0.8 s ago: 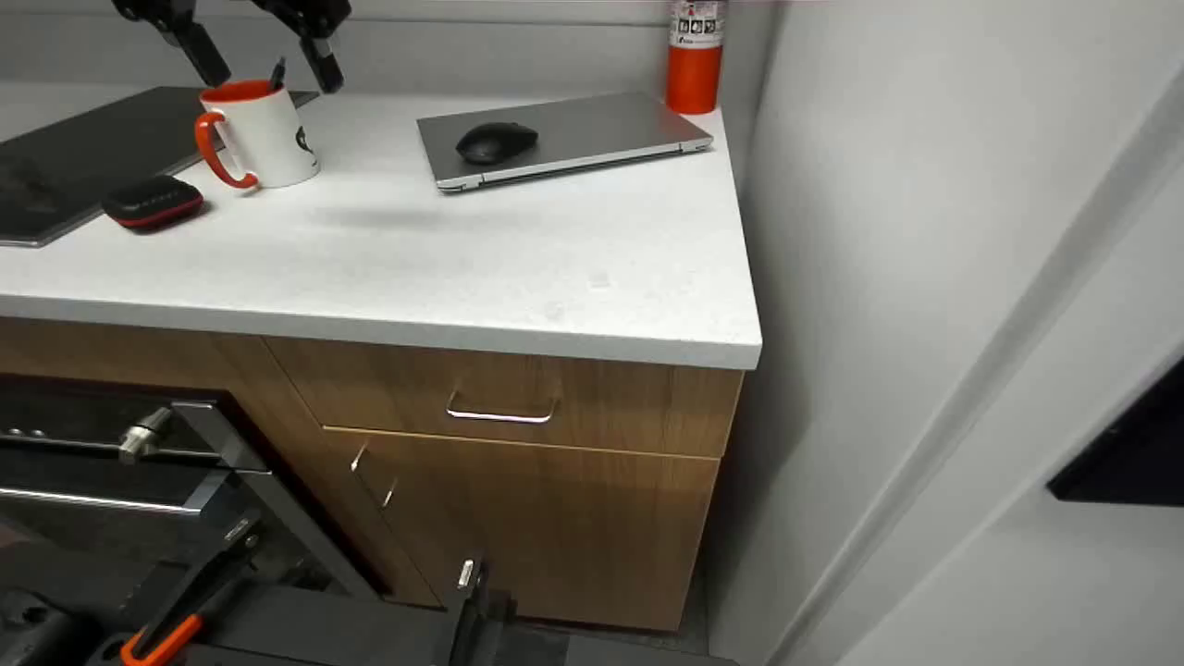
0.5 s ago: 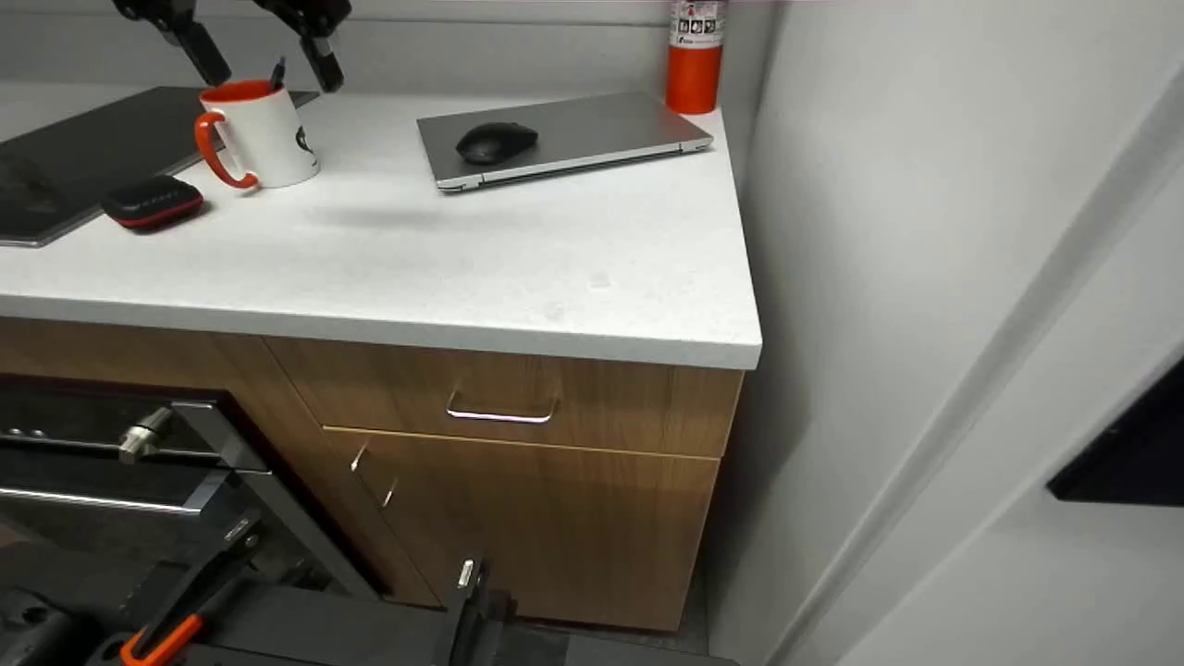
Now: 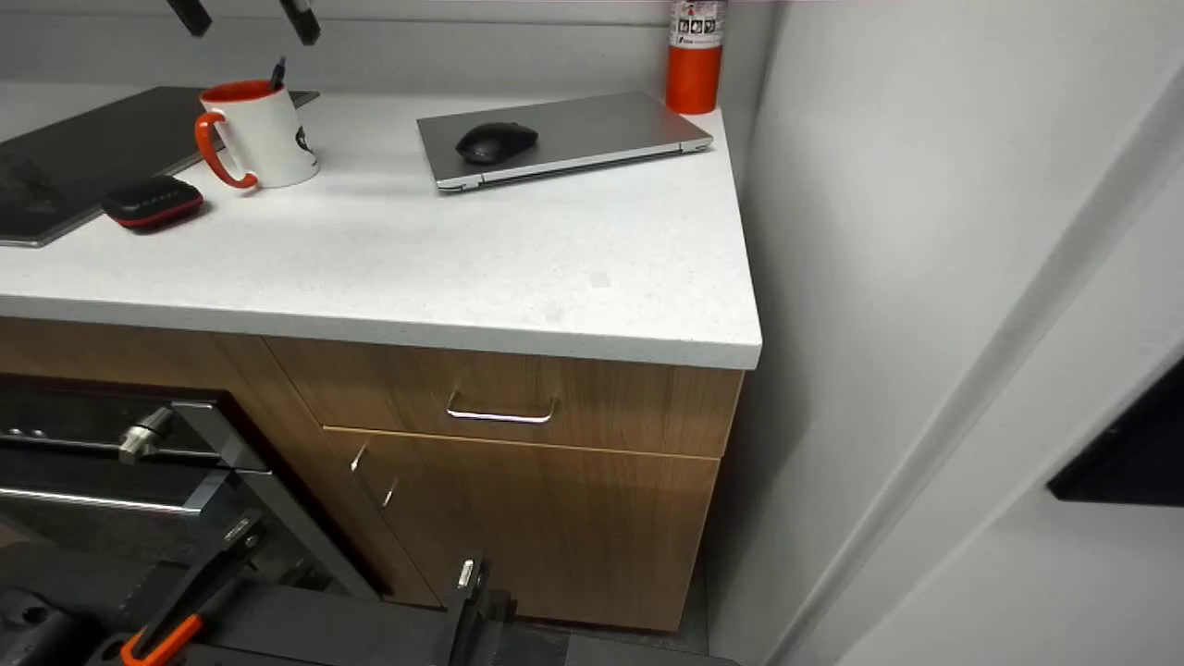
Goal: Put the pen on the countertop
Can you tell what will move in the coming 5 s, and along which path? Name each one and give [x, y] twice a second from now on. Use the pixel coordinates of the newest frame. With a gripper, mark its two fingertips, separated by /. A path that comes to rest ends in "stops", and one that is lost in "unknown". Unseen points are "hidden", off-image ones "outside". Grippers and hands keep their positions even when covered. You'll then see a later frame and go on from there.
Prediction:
black pen: [266, 117] [266, 117] [266, 117] [266, 117] [266, 117] [266, 117] [265, 117] [259, 107] [248, 80] [253, 64] [267, 81]
gripper: [305, 33]/[204, 26] [284, 31]/[189, 20] [288, 31]/[194, 20] [298, 35]/[209, 21] [313, 71]/[232, 52] [313, 80]/[239, 59] [290, 79]/[258, 68] [278, 74]/[268, 70] [256, 28]/[245, 25] outside [271, 23]/[259, 21]

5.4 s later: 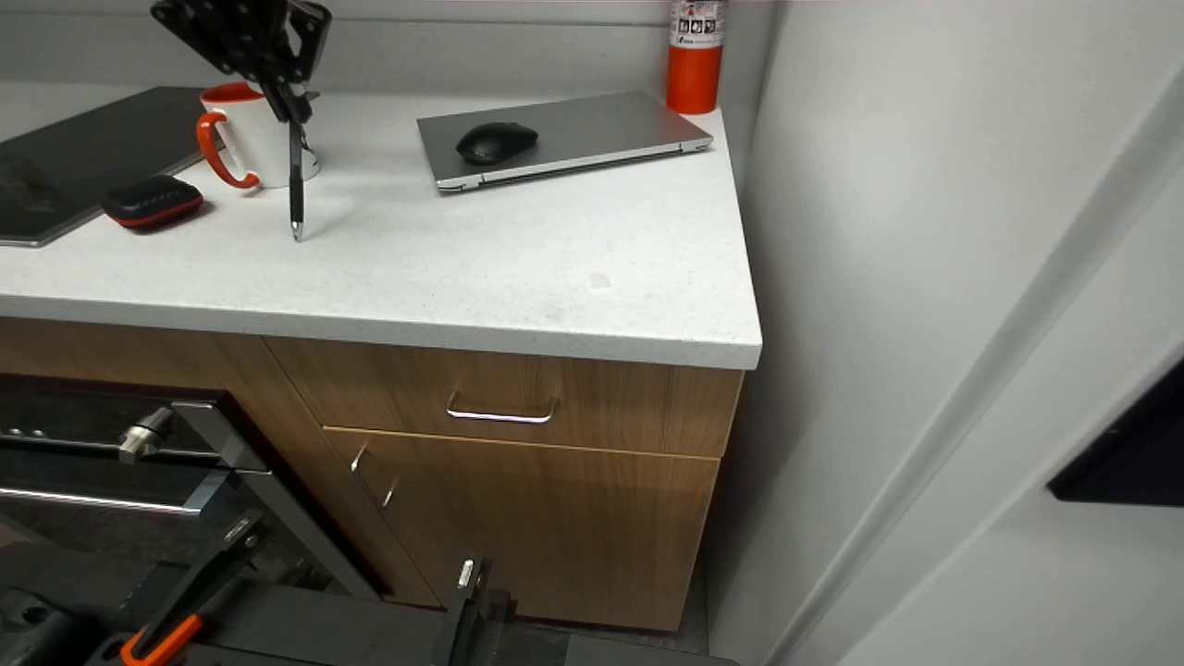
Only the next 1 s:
black pen: [296, 168] [331, 182] [360, 196]
gripper: [301, 117]/[290, 116] [344, 143]/[333, 143] [389, 151]/[344, 151]

